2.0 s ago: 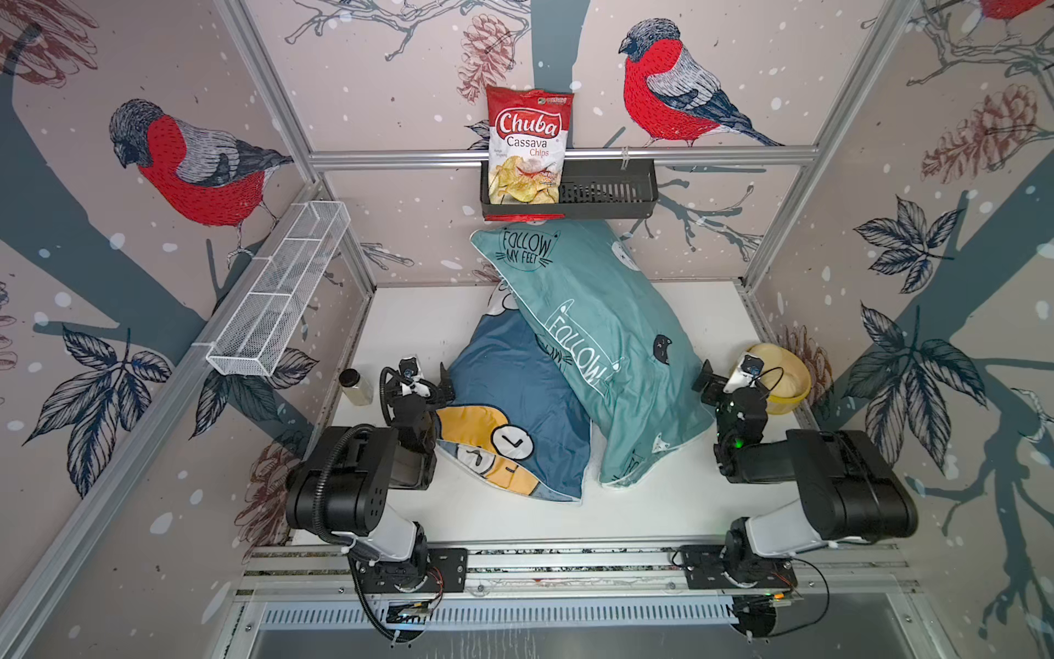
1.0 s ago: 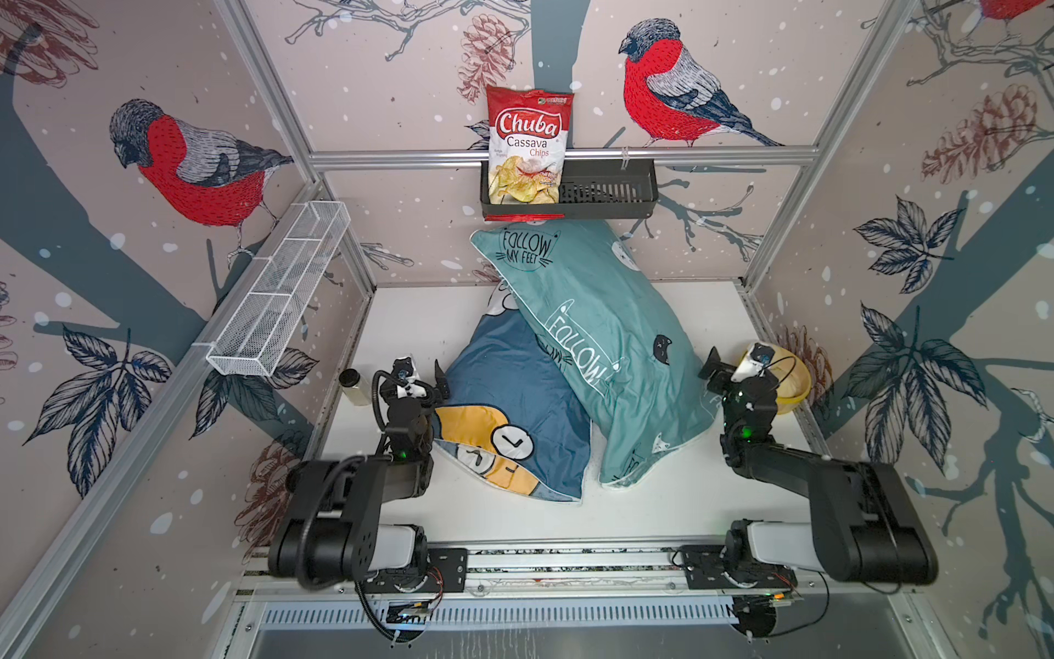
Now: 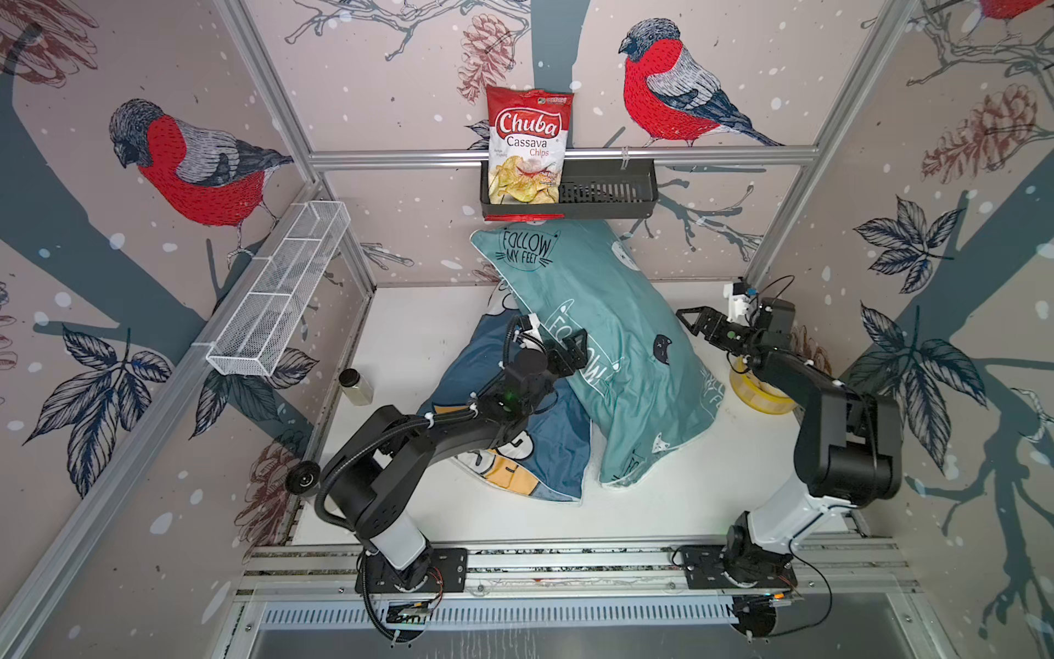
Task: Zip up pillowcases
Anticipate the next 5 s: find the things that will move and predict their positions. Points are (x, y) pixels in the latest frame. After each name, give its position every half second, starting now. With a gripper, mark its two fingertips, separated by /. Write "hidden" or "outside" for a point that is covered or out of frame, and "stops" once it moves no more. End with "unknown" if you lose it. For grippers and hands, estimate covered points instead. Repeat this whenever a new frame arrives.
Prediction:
teal cat-print pillow: (609, 339) (612, 342) (655, 368) (693, 381) (687, 374) (682, 375) (679, 376) stops
blue cartoon pillow: (519, 381) (519, 381) (520, 379) (525, 376) (527, 376) (530, 376) (530, 377) (525, 378) (501, 380) (499, 367) (501, 353)
robot's left gripper: (554, 341)/(584, 332) (588, 323)/(601, 319) (620, 338)/(623, 338) (681, 336)/(684, 336) (653, 335)/(657, 335) (619, 318)/(659, 327) (492, 335)/(532, 340) (487, 366)/(502, 365) (473, 385)/(474, 385) (481, 378)/(483, 378) (506, 357)/(514, 354)
robot's right gripper: (677, 313)/(696, 323) (637, 320)/(649, 323) (690, 340)/(692, 341) (736, 366)/(738, 367) (712, 352)/(714, 353) (711, 323)/(741, 344) (623, 357)/(655, 363) (559, 388)/(589, 391) (549, 369)/(554, 369) (564, 323)/(580, 326) (530, 405)/(549, 397)

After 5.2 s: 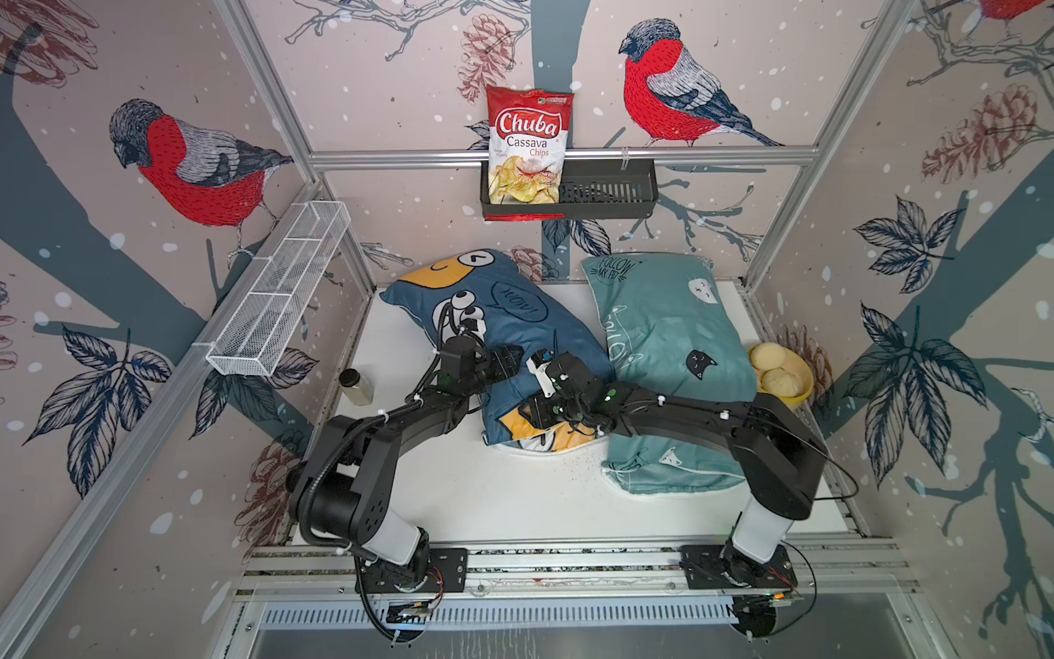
robot's left gripper: (501, 357)/(522, 350) (471, 405)/(498, 401) (494, 426)/(506, 422) (506, 422)/(517, 418) (518, 417)/(520, 416) (515, 409)/(516, 409) (499, 412)/(500, 411) (500, 425)/(501, 425) stops
robot's right gripper: (519, 409)/(534, 404) (532, 378)/(544, 377) (532, 377)/(544, 376) (531, 377)/(543, 377) (531, 379)/(543, 378) (534, 378)/(555, 376) (538, 428)/(555, 417) (524, 441)/(528, 438) (506, 444)/(510, 443) stops

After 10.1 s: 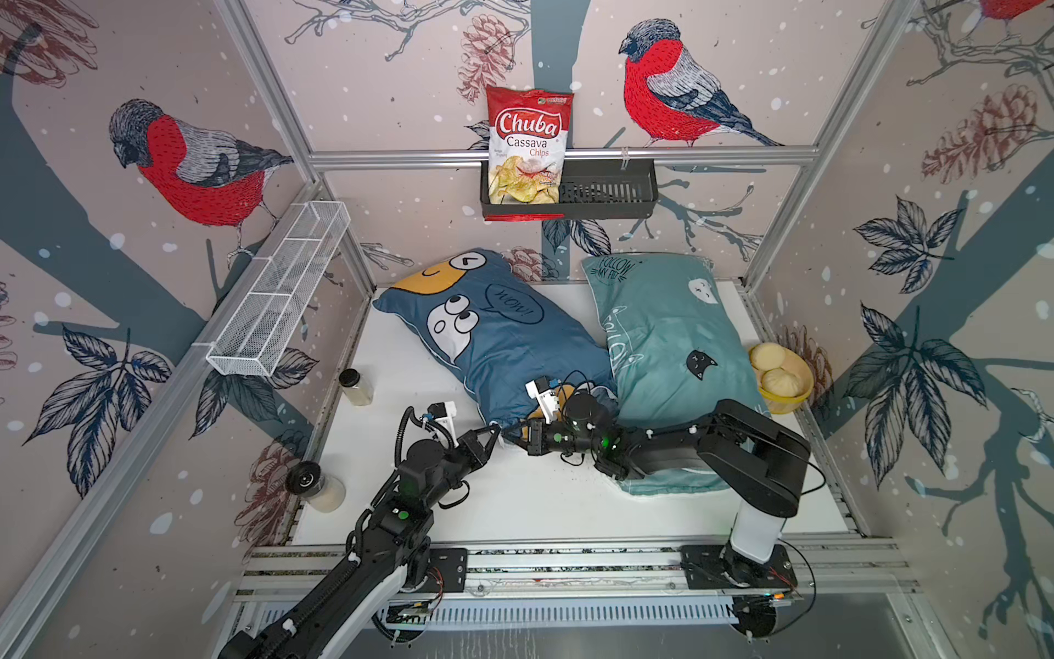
robot's left gripper: (498, 428)/(499, 427) (499, 428)/(500, 428) (500, 428)/(500, 428) (500, 427)/(500, 427) (499, 427)/(500, 427) (499, 426)/(499, 426) (499, 426)/(499, 426) (499, 424)/(500, 424) (484, 412)/(485, 412) (471, 406)/(472, 406) (456, 403)/(457, 402)
robot's right gripper: (502, 434)/(503, 434) (504, 436)/(507, 436) (504, 436)/(507, 435) (504, 435)/(506, 435) (503, 434)/(505, 434) (501, 433)/(503, 433) (503, 433)/(503, 433) (512, 436)/(513, 436) (524, 442)/(524, 442) (535, 444)/(536, 444) (557, 447)/(558, 447)

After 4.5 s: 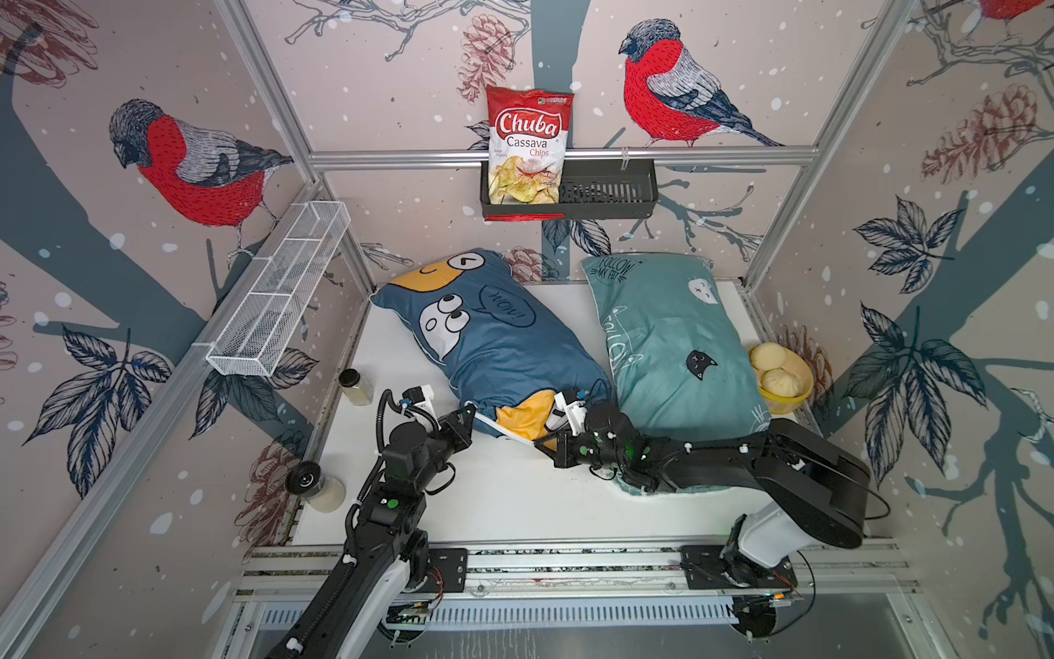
teal cat-print pillow: (679, 374) (680, 374) (681, 374) (682, 374) (680, 374) (683, 373) (687, 372) (654, 369) (626, 367) stops
blue cartoon pillow: (492, 348) (489, 349) (485, 352) (483, 356) (484, 361) (484, 363) (476, 364) (465, 365) stops
robot's left gripper: (471, 406)/(472, 406) (456, 403)/(457, 402) (439, 404)/(441, 403) (431, 404)/(435, 402) (407, 379)/(444, 363) (550, 364)/(584, 368) (554, 393)/(580, 396) (515, 401)/(546, 400) (562, 374)/(591, 376) (590, 363)/(615, 366) (585, 354)/(608, 355)
robot's right gripper: (535, 444)/(536, 444) (557, 447)/(558, 447) (587, 445)/(588, 445) (600, 445)/(602, 445) (584, 416)/(616, 416) (669, 367)/(706, 382) (715, 366)/(752, 388) (646, 371)/(677, 381) (619, 376)/(650, 378) (685, 392)/(714, 410) (650, 413)/(676, 422)

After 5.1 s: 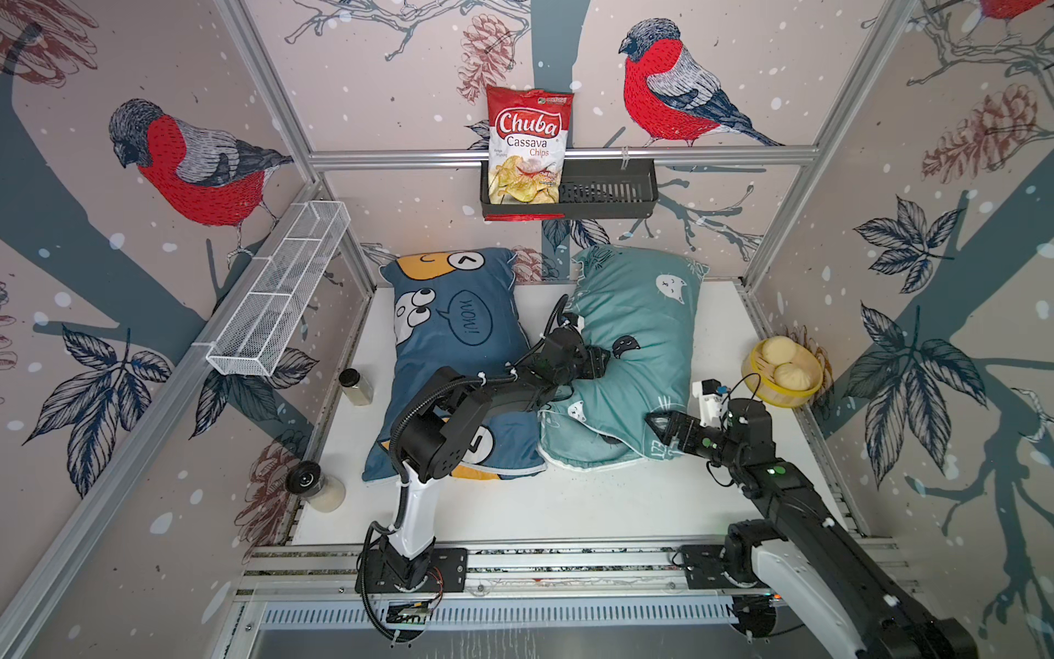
robot's left gripper: (585, 354)/(608, 354) (585, 354)/(607, 353) (584, 354)/(605, 352) (582, 354)/(604, 352) (568, 336)/(598, 337) (603, 420)/(619, 425) (628, 442)/(641, 444) stops
robot's right gripper: (646, 418)/(672, 426) (640, 447)/(656, 455) (643, 457)/(654, 465) (647, 457)/(649, 459) (655, 449)/(656, 450) (647, 452)/(648, 452) stops

